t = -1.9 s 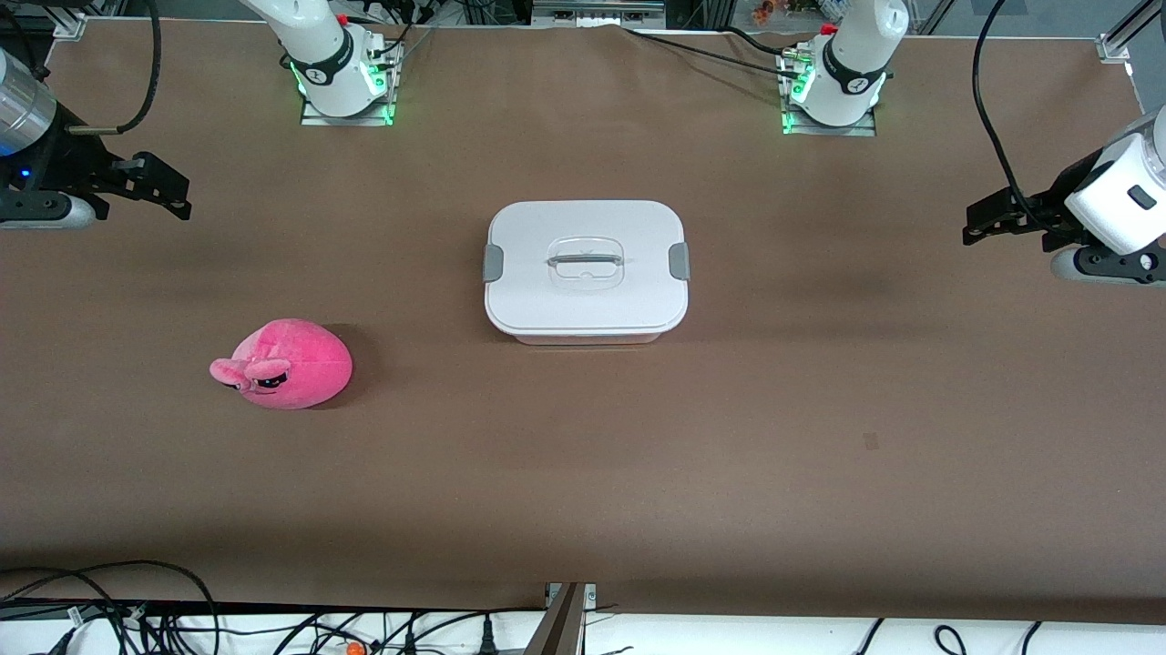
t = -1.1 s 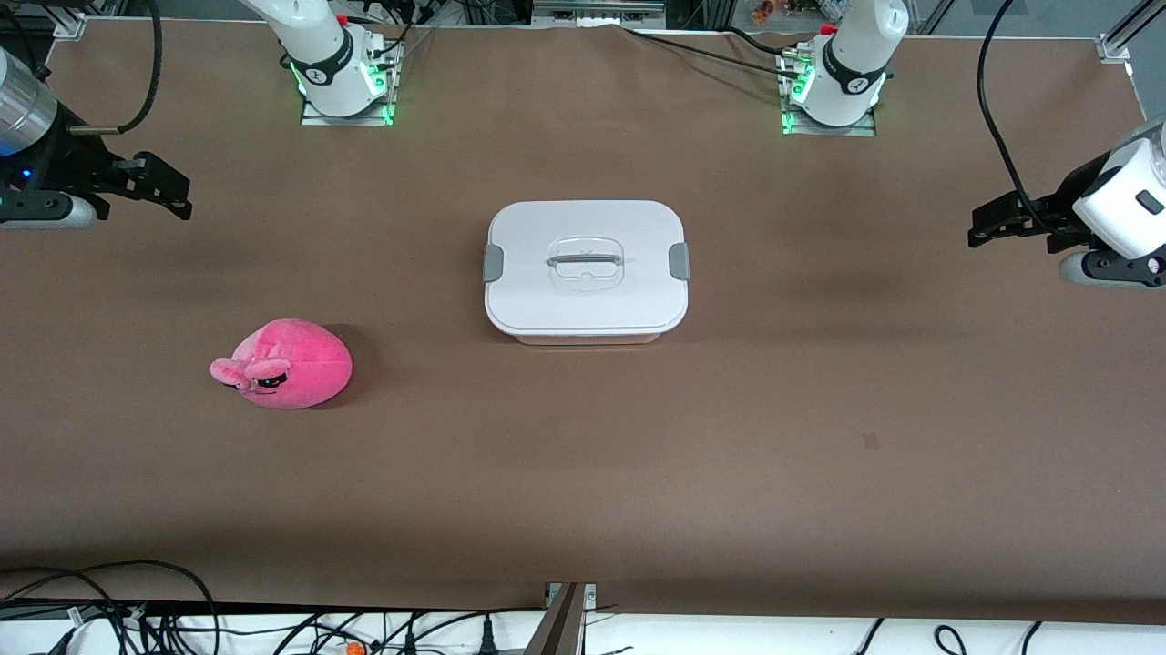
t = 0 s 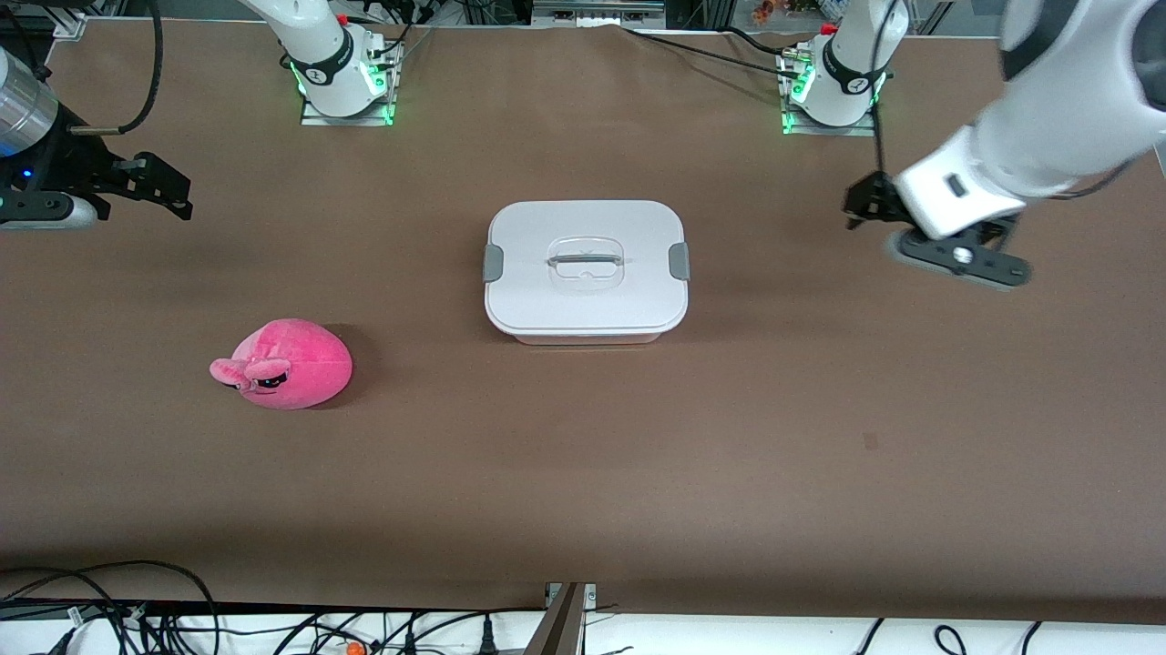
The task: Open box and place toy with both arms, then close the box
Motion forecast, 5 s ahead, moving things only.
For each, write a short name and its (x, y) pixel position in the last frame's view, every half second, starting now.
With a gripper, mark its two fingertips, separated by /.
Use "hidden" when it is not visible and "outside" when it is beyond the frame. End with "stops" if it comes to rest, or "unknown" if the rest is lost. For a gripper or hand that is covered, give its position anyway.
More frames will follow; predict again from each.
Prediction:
white box lid with handle: (587, 267) (587, 267) (587, 267) (587, 267) (587, 267) (587, 267) (587, 267) (587, 267) (591, 267) (598, 267) (631, 262)
pink plush toy: (286, 364) (286, 364) (286, 364) (286, 364) (286, 364) (286, 364) (286, 364) (286, 364) (281, 357) (274, 348) (255, 313)
robot's left gripper: (857, 223)/(927, 243) (710, 170)/(768, 206) (625, 157)/(661, 204) (589, 189)/(611, 239) (583, 212)/(595, 263) (576, 220)/(583, 269) (577, 220)/(584, 269) (575, 226)/(579, 257) (579, 249)/(580, 253) (583, 253)/(583, 257) (618, 251)/(618, 255)
robot's right gripper: (110, 213)/(185, 214) (110, 213)/(185, 214) (110, 213)/(185, 214) (110, 213)/(185, 214) (137, 234)/(208, 235) (168, 282)/(233, 281) (201, 342)/(256, 337) (227, 362)/(280, 356) (250, 364)/(274, 361) (246, 353)/(252, 352) (218, 315)/(223, 313)

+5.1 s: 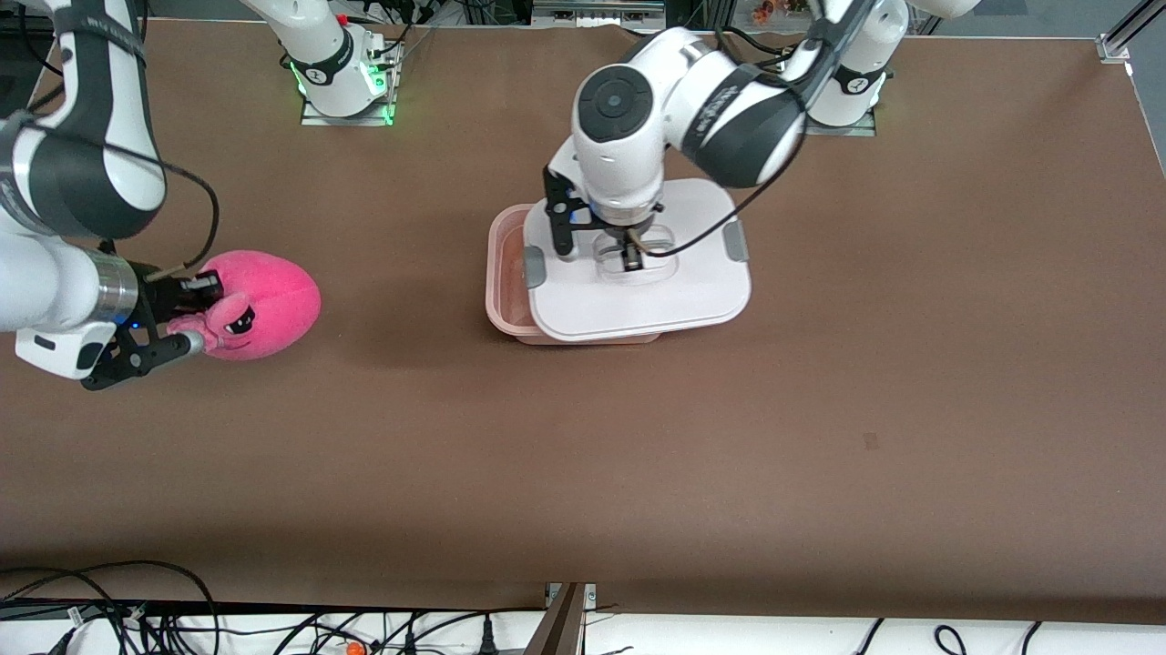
white box lid with handle: (638, 260) (788, 269) (957, 278) (1000, 278) (1000, 282) (1000, 282) (994, 282) (989, 282) (989, 282) (989, 282) (971, 284)
pink plush toy: (251, 306) (311, 281) (389, 259) (454, 246) (517, 246) (529, 249) (541, 263) (553, 276) (567, 280) (578, 284) (578, 284)
robot's left gripper: (628, 248)/(629, 252) (786, 253)/(788, 258) (971, 272)/(972, 277) (1011, 275)/(1012, 280) (1008, 279)/(1009, 284) (1006, 279)/(1007, 284) (1000, 279)/(1001, 284) stops
robot's right gripper: (215, 306)/(220, 304) (275, 280)/(280, 276) (378, 247)/(382, 242) (457, 230)/(459, 225) (526, 230)/(527, 225) (537, 236)/(538, 231) (552, 254)/(553, 249) (557, 268)/(558, 264) (573, 303)/(582, 274) (579, 313)/(597, 270) (484, 313)/(521, 266)

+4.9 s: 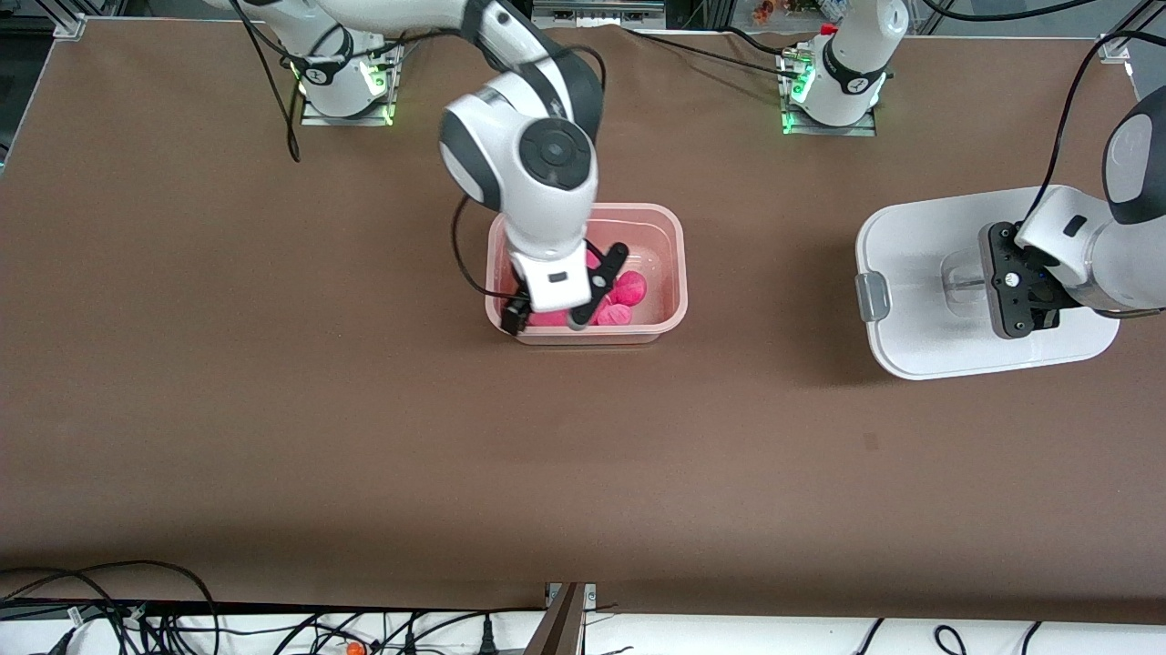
white box lid with handle: (989, 282) (923, 287) (756, 284) (644, 273) (605, 266) (591, 266) stops
robot's left gripper: (995, 279)/(996, 284) (926, 282)/(926, 287) (760, 280)/(761, 285) (632, 262)/(633, 266) (596, 257)/(596, 261) (586, 252)/(586, 256) (579, 257)/(579, 260) (579, 256)/(579, 262) (603, 263)/(611, 305) (717, 327)/(753, 383) (854, 333)/(915, 383)
robot's right gripper: (517, 327)/(549, 281) (363, 289)/(421, 245) (226, 250)/(292, 220) (146, 235)/(215, 213) (117, 203)/(190, 183) (102, 209)/(179, 192) (92, 218)/(171, 202) stops

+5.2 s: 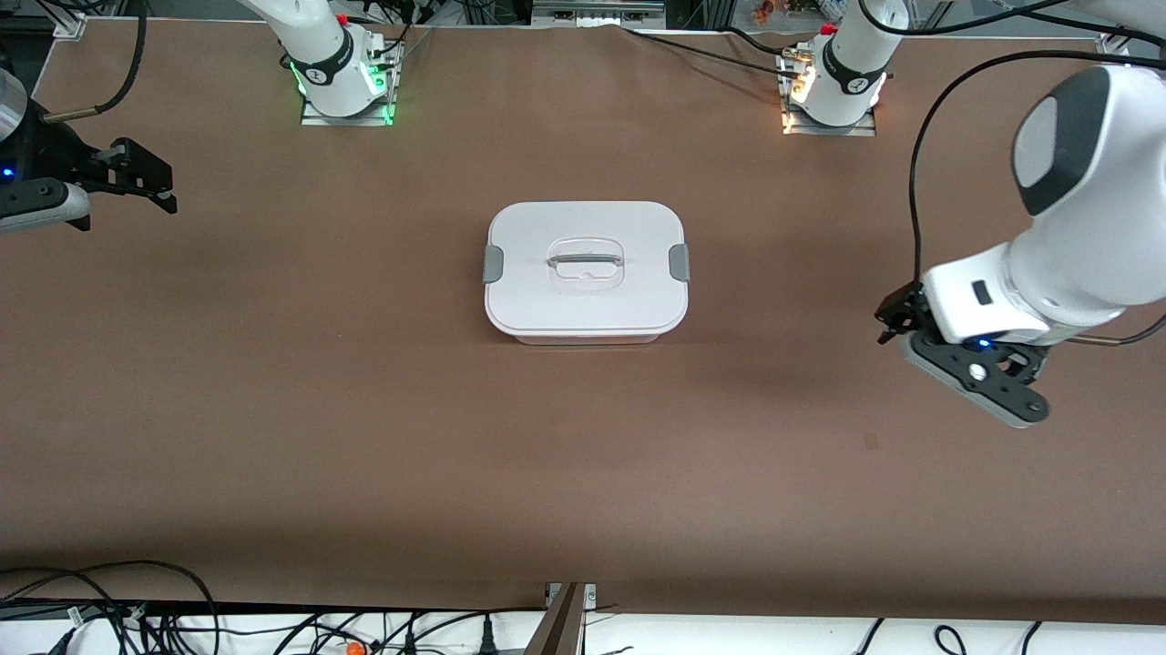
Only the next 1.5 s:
robot's left gripper: (883, 338)/(951, 382) (919, 324)/(995, 351) (966, 310)/(1047, 332) (1007, 262)/(1089, 275)

